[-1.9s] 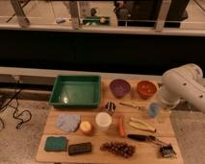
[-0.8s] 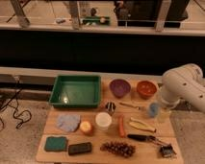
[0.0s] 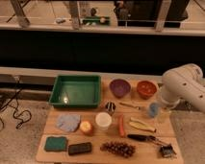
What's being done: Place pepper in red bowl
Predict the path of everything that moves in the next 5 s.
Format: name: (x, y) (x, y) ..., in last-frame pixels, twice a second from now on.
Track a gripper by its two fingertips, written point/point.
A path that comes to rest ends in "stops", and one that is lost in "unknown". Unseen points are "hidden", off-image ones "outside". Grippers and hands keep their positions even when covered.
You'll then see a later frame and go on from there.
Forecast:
robot's right gripper: (159, 121)/(153, 98) (159, 121)/(153, 98) (159, 121)/(153, 98) (159, 121)/(153, 98) (160, 122)/(153, 98) (159, 122)/(153, 98) (159, 122)/(153, 98) (159, 122)/(153, 98) (158, 122)/(151, 98) (157, 122)/(147, 98) (149, 123)/(135, 100)

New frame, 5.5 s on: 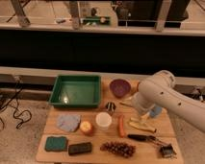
robot's right gripper: (140, 123)/(124, 102) (140, 123)/(125, 102) (132, 125)/(115, 106) (123, 129)/(105, 113) (128, 125)/(111, 109) (130, 126)/(113, 110) (134, 126)/(116, 111) (136, 125)/(117, 112) (135, 126)/(117, 113) (136, 130)/(117, 118) (134, 131)/(114, 120)

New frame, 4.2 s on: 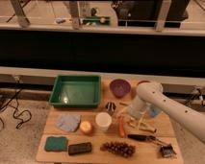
robot's right gripper: (135, 129)/(116, 116) (136, 130)/(117, 118) (134, 132)/(113, 123) (134, 134)/(113, 125) (129, 132)/(108, 126) (129, 131)/(108, 126) (126, 132)/(115, 128) (125, 134)/(113, 131) (123, 135)/(113, 133) (119, 134)/(118, 134) (120, 131)/(119, 130)

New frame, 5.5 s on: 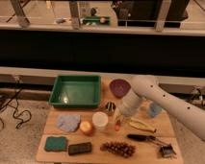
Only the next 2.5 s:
long orange pepper: (119, 121) (113, 114) (117, 108) (120, 102) (120, 101) (121, 93)
robot's right gripper: (118, 125)/(116, 125) (111, 118)/(110, 118) (114, 110)/(113, 110) (117, 106)/(116, 106) (117, 106)/(116, 106) (120, 96)/(118, 95)

